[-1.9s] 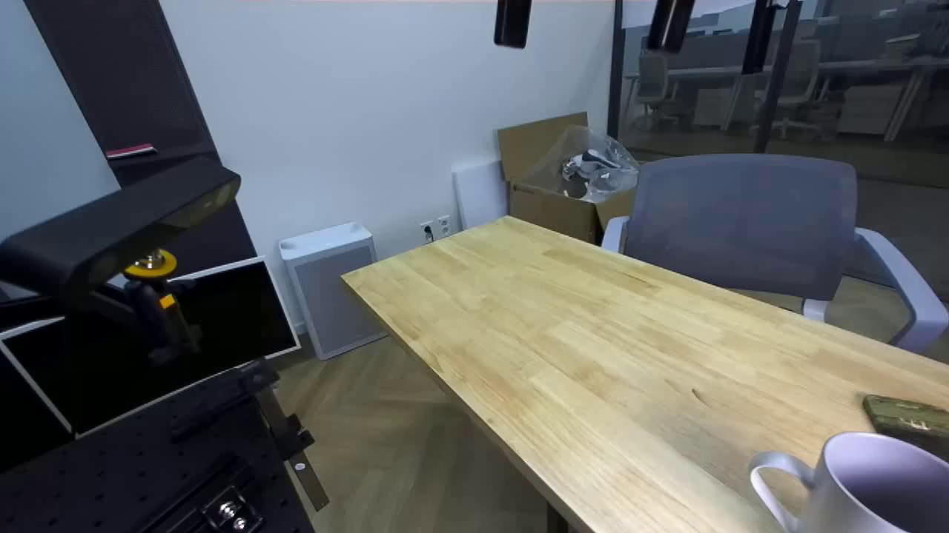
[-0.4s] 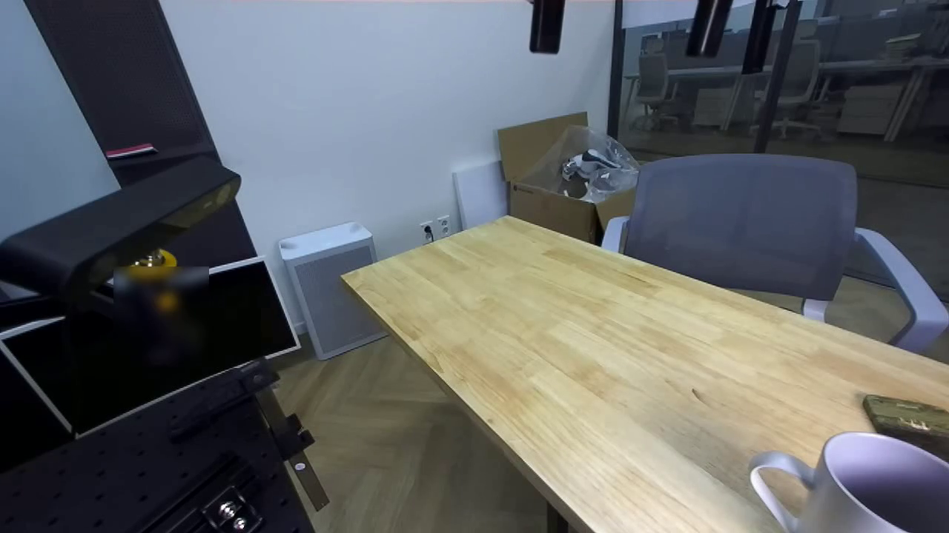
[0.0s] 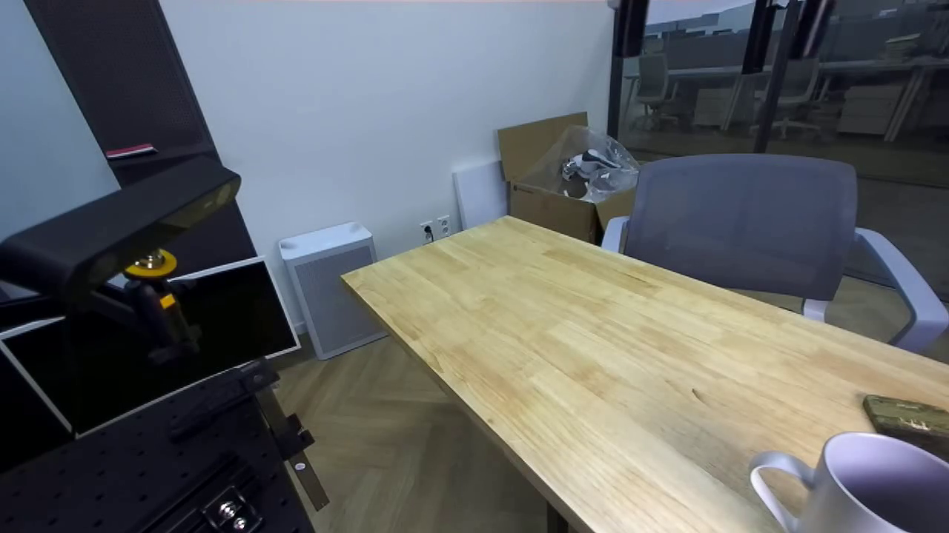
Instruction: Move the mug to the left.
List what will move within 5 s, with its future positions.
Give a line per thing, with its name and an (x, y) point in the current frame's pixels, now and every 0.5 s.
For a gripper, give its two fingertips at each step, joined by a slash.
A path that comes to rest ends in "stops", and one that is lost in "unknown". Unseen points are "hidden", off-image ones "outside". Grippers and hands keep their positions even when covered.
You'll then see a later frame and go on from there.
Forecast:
gripper: (802, 53)/(639, 53) outside/(778, 79) outside/(897, 113) outside outside outside outside outside outside outside/(941, 278) outside/(924, 312)

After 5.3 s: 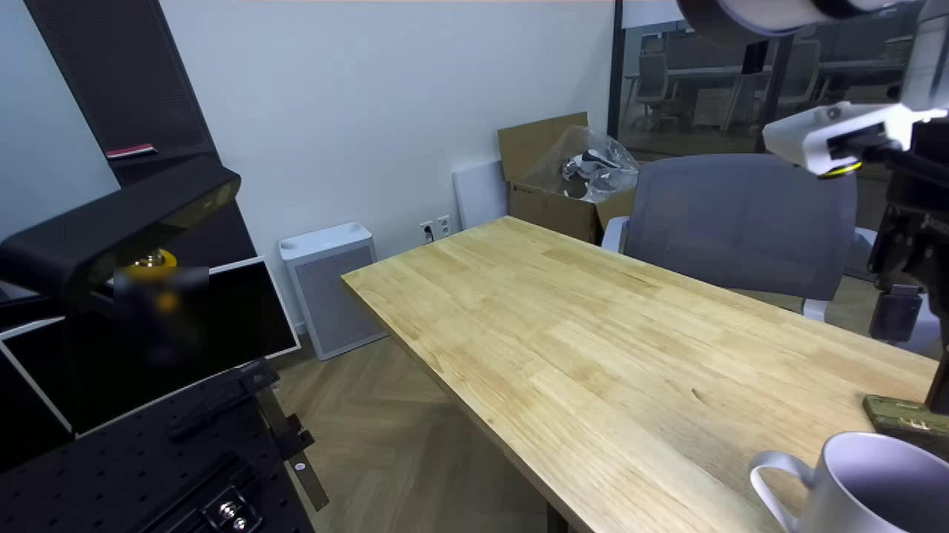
white mug: (870, 512) (870, 512) (870, 512) (870, 512) (870, 512) (870, 512) (870, 512) (870, 512) (872, 515) (881, 519) (897, 492)
gripper: outside/(892, 342) (932, 428)/(874, 356) (930, 433)/(871, 360) (937, 473)/(873, 395) (947, 501)/(881, 419) (946, 509)/(883, 426) (929, 516)/(875, 433) (895, 526)/(855, 456) (880, 527)/(864, 498) (880, 516)/(876, 508) (907, 472)/(903, 465)

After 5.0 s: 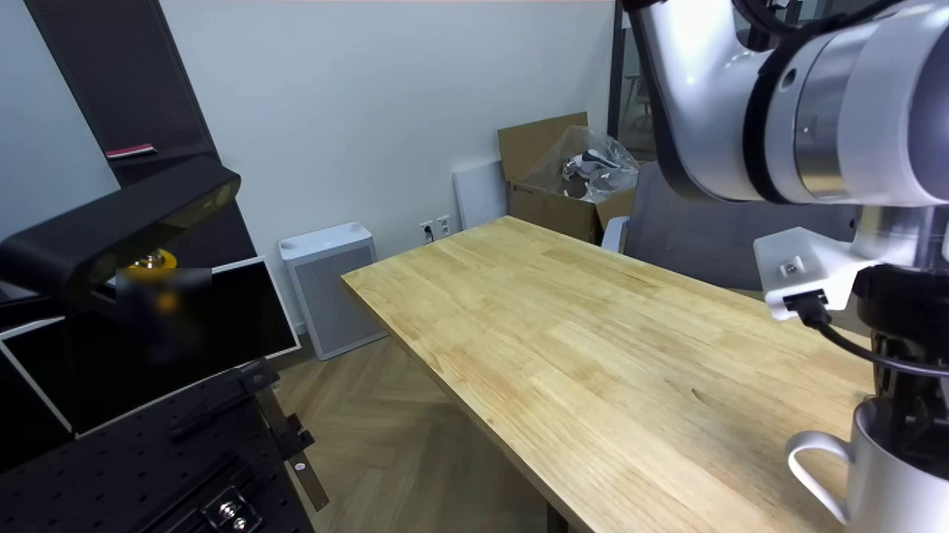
white mug: (897, 492) (847, 438) (796, 388) (740, 359) (695, 340) (673, 335) (694, 349) (701, 352) (698, 348) (689, 359) (685, 364)
gripper: (907, 472)/(903, 465) (844, 415)/(842, 409) (789, 371)/(787, 366) (734, 342)/(733, 338) (672, 325)/(670, 321) (658, 318)/(655, 314) (666, 338)/(660, 335) (673, 339)/(667, 336) (670, 338)/(664, 335) (658, 348)/(652, 345) (671, 356)/(651, 347)

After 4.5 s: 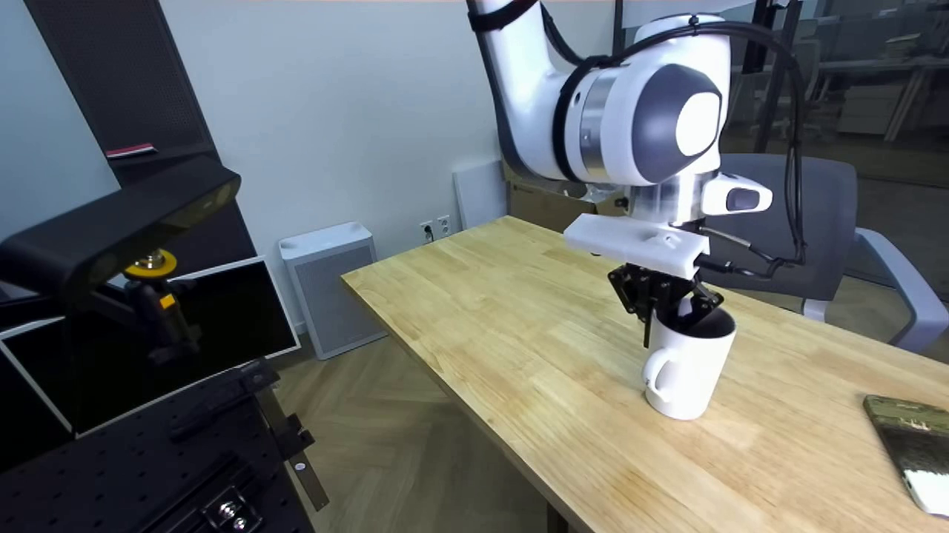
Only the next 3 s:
gripper: (658, 348)/(651, 345) (674, 357)/(651, 347) (716, 354)/(663, 330) (715, 341)/(662, 316) (730, 331)/(679, 308) (753, 308)/(700, 286) (781, 289)/(723, 268)

